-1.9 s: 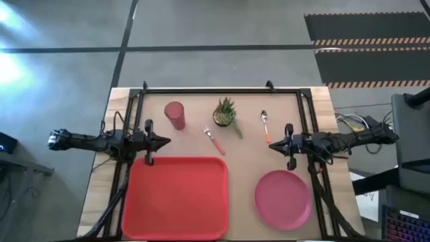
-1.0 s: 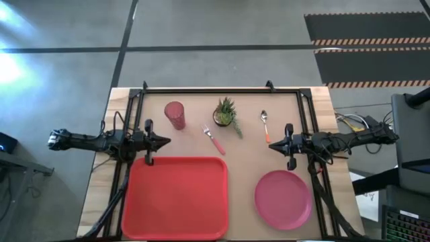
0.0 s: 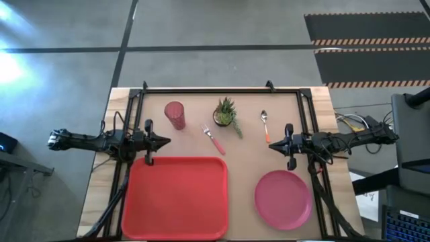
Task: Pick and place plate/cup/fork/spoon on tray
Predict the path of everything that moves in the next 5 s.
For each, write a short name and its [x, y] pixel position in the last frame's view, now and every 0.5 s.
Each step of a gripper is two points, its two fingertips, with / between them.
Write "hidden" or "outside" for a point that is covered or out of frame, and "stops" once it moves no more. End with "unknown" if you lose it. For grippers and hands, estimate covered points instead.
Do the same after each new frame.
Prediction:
robot's left gripper: [170, 141]/[170, 141] [170, 141]/[170, 141] [170, 141]/[170, 141] [170, 141]/[170, 141] [148, 126]/[148, 126] [147, 119]/[147, 119] [143, 104]/[144, 114] [130, 99]/[130, 109] [133, 102]/[132, 112] stops
robot's right gripper: [269, 148]/[269, 148] [269, 147]/[269, 147] [274, 133]/[274, 132] [274, 132]/[274, 132] [274, 132]/[274, 132] [299, 121]/[299, 121] [310, 109]/[308, 100] [276, 121]/[278, 115] [271, 146]/[274, 141] [287, 150]/[291, 146] [282, 161]/[286, 158]

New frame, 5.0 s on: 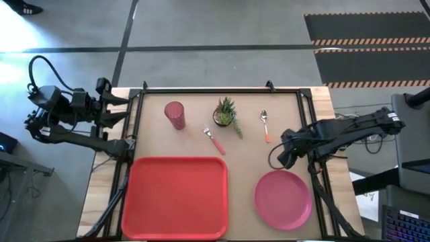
pink plate: [283, 200] [283, 200] [283, 200] [286, 200] [285, 201] [285, 201] [285, 201] [274, 201] [255, 195] [236, 188] [217, 199]
robot's right gripper: [282, 161]/[286, 158] [284, 172]/[287, 168] [280, 176]/[283, 171] [276, 179]/[279, 174] [273, 176]/[275, 170] [276, 176]/[278, 170] [273, 179]/[274, 174] [273, 178]/[273, 177] [260, 173]/[260, 173] [249, 159]/[249, 159] [224, 170]/[224, 170]

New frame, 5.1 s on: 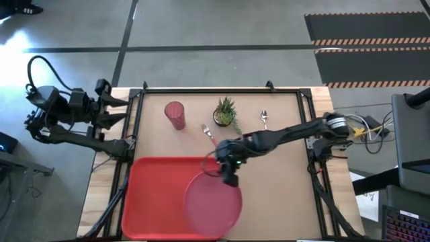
pink plate: [213, 204] [193, 206] [198, 210] [197, 200] [198, 200] [198, 200] [198, 200] [202, 198] [212, 193] [216, 190] [215, 191]
red tray: [176, 198] [176, 198] [176, 198] [176, 198] [176, 198] [176, 198] [176, 198] [180, 196] [191, 190] [196, 188] [196, 188]
robot's left gripper: [130, 104]/[129, 114] [125, 105]/[124, 115] [118, 104]/[116, 114] [122, 107]/[121, 116] stops
robot's right gripper: [218, 172]/[218, 172] [195, 176]/[195, 176] [198, 180]/[198, 180] [195, 172]/[195, 172] [193, 171]/[193, 170] [193, 171]/[192, 167] [211, 166]/[211, 166] [223, 174]/[223, 174] [236, 170]/[236, 170] [236, 163]/[236, 163] [240, 173]/[240, 173]

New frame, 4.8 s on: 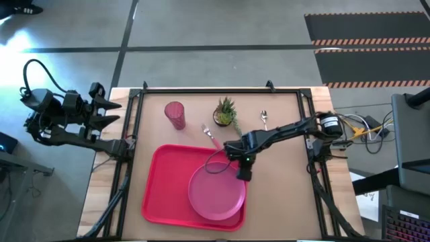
pink plate: [216, 190] [214, 193] [223, 192] [227, 192] [229, 192] [229, 192] [229, 192] [229, 192] [229, 192] [229, 192] [240, 196]
red tray: [196, 188] [196, 188] [204, 187] [208, 186] [211, 186] [211, 186] [211, 186] [211, 186] [211, 186] [211, 186] [222, 192]
robot's left gripper: [123, 107]/[121, 117] [123, 107]/[121, 116] [123, 107]/[121, 116] [123, 107]/[121, 116] [137, 104]/[138, 112] [168, 114]/[169, 122] [162, 103]/[165, 111] [147, 93]/[150, 101] stops
robot's right gripper: [240, 169]/[240, 169] [236, 177]/[236, 177] [246, 182]/[246, 182] [255, 175]/[255, 175] [240, 149]/[240, 149] [251, 124]/[251, 124] [247, 179]/[247, 179] [255, 220]/[255, 220] [255, 233]/[255, 233] [249, 228]/[249, 227] [266, 233]/[266, 233]

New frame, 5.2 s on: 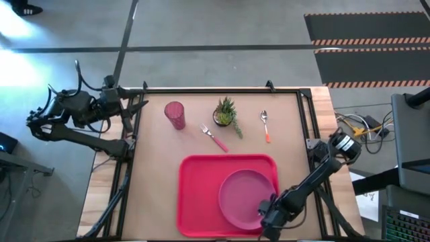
pink plate: [247, 199] [241, 194] [241, 194] [238, 194] [231, 194] [226, 195] [225, 195] [230, 197] [235, 199] stops
robot's right gripper: [276, 230]/[276, 230] [258, 201]/[258, 201] [252, 169]/[252, 169] [261, 175]/[261, 175] [256, 186]/[256, 186] [248, 188]/[248, 188] [242, 193]/[242, 193] [247, 205]/[247, 205] [256, 217]/[256, 217] [242, 187]/[242, 187] [235, 153]/[235, 153]

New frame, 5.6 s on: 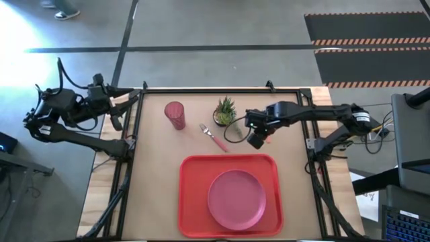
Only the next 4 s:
robot's right gripper: [256, 133]/[258, 130] [261, 131]/[265, 126] [261, 133]/[265, 129] [257, 130]/[262, 126] [258, 125]/[262, 122] [258, 128]/[262, 124] [260, 125]/[260, 125] [255, 120]/[255, 120] [245, 126]/[245, 126]

